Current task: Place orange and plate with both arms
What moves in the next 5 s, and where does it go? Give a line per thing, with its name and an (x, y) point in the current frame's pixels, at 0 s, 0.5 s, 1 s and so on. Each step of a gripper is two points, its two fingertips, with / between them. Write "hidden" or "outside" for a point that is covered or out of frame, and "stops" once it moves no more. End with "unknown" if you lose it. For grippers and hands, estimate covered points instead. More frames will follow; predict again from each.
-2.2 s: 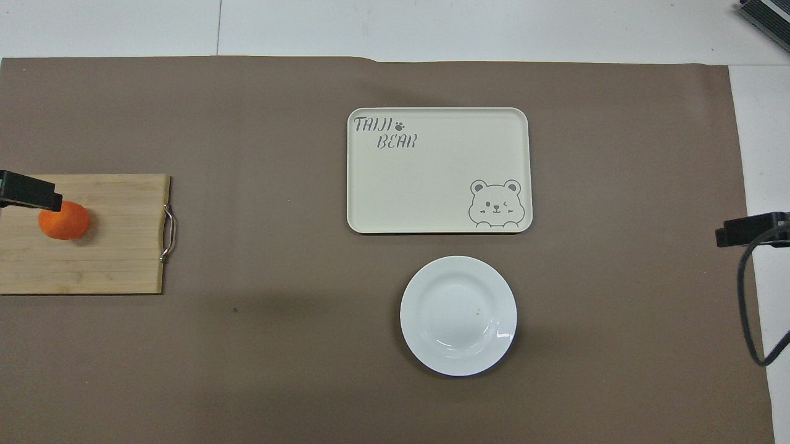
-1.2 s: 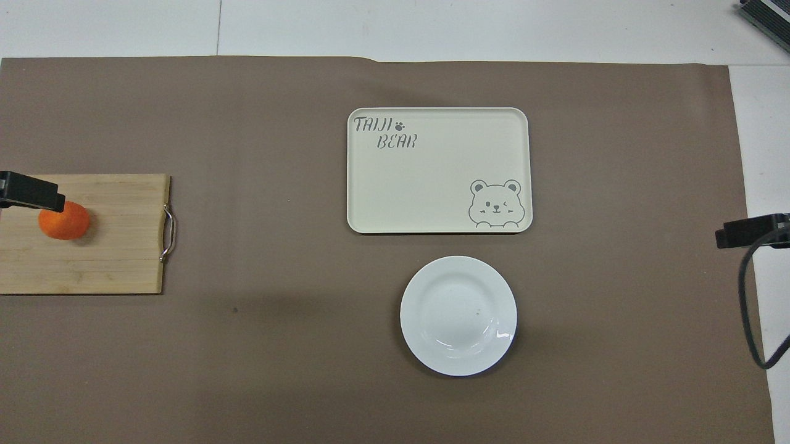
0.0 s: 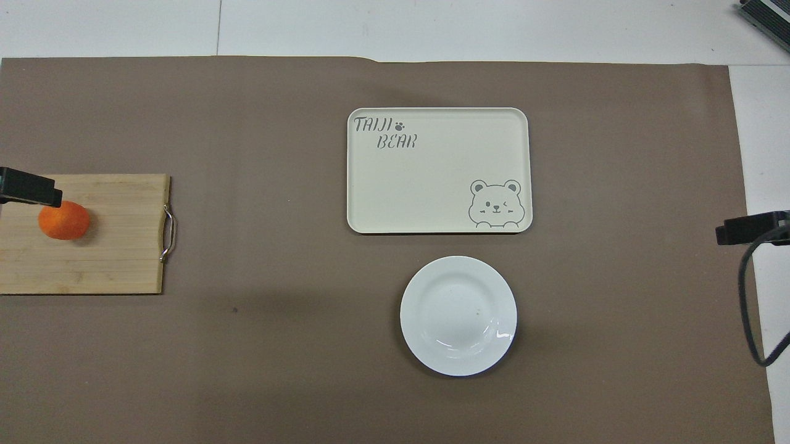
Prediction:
orange: (64, 221) (64, 221) (64, 221) (64, 221) (63, 218) (65, 203) (165, 183) (304, 195) (402, 243) (453, 290) (457, 293)
robot's left gripper: (51, 197)/outside (34, 182)/outside (40, 171)/outside (70, 192)/(25, 190) (82, 219)/(40, 217) (82, 203)/(46, 199) (190, 182)/(155, 175) (325, 190)/(289, 184) (418, 241)/(380, 236) (465, 286)/(428, 281) (472, 288)/(427, 282)

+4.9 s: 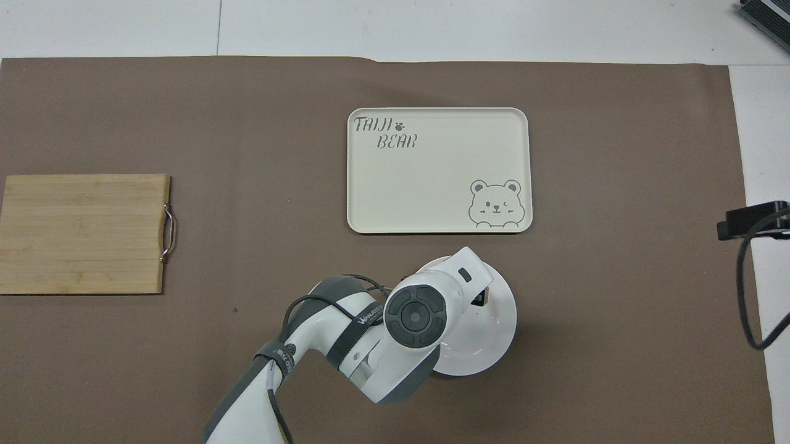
orange: (458, 294) (452, 290) (451, 290) (451, 290) (451, 290) (451, 290) (451, 290) (451, 290) (451, 290) (448, 288) (436, 280)
robot's left gripper: (471, 287)/(427, 282) (455, 281)/(408, 277) (346, 241)/(294, 240) (201, 211)/(145, 205) (70, 190)/(1, 186) (29, 187)/outside (35, 186)/outside (39, 191)/outside stops
robot's right gripper: outside/(725, 231) outside/(719, 233) (724, 236)/(665, 231) (612, 247)/(567, 242) (557, 259)/(520, 257) (533, 289)/(502, 290) (522, 313)/(492, 313) (516, 327)/(488, 327) (508, 328)/(486, 326) (496, 325)/(492, 324) (489, 316)/(486, 316)

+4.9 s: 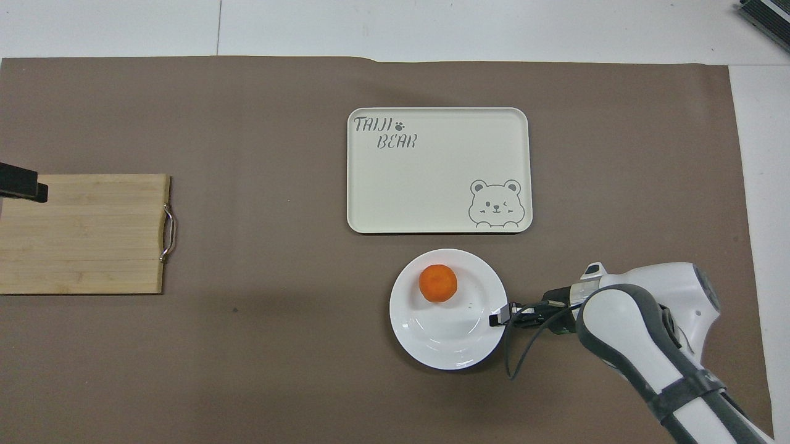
orange: (438, 282) (424, 269) (426, 257) (429, 181) (432, 136) (426, 135) (422, 139) (426, 139) stops
white plate: (448, 308) (442, 293) (439, 284) (443, 207) (446, 159) (440, 158) (434, 163) stops
robot's right gripper: (491, 319)/(489, 318) (488, 304)/(486, 304) (482, 280)/(481, 279) (489, 219)/(488, 218) (488, 179)/(487, 178) (478, 178)/(477, 177) (474, 183)/(472, 181) (504, 185)/(482, 175) (558, 173)/(523, 171) (620, 181)/(573, 179) (712, 196)/(656, 190)

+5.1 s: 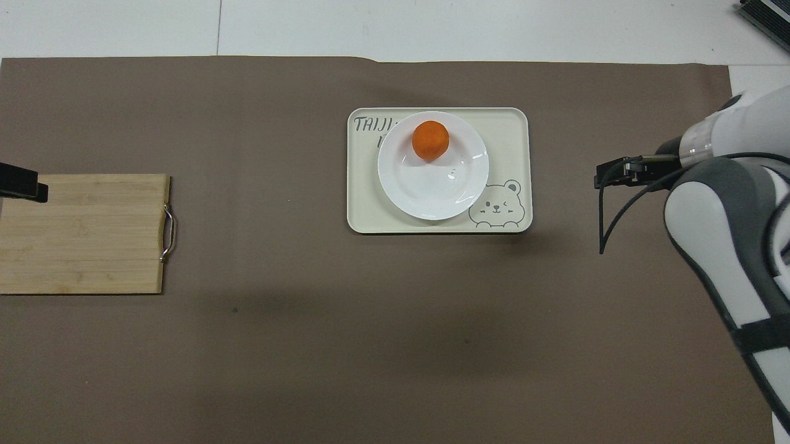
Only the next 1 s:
robot's left gripper: (38, 194)/outside (119, 165)/(46, 159) (115, 189)/(45, 181)
robot's right gripper: (728, 199)/(670, 193) outside/(730, 208) outside/(734, 227)

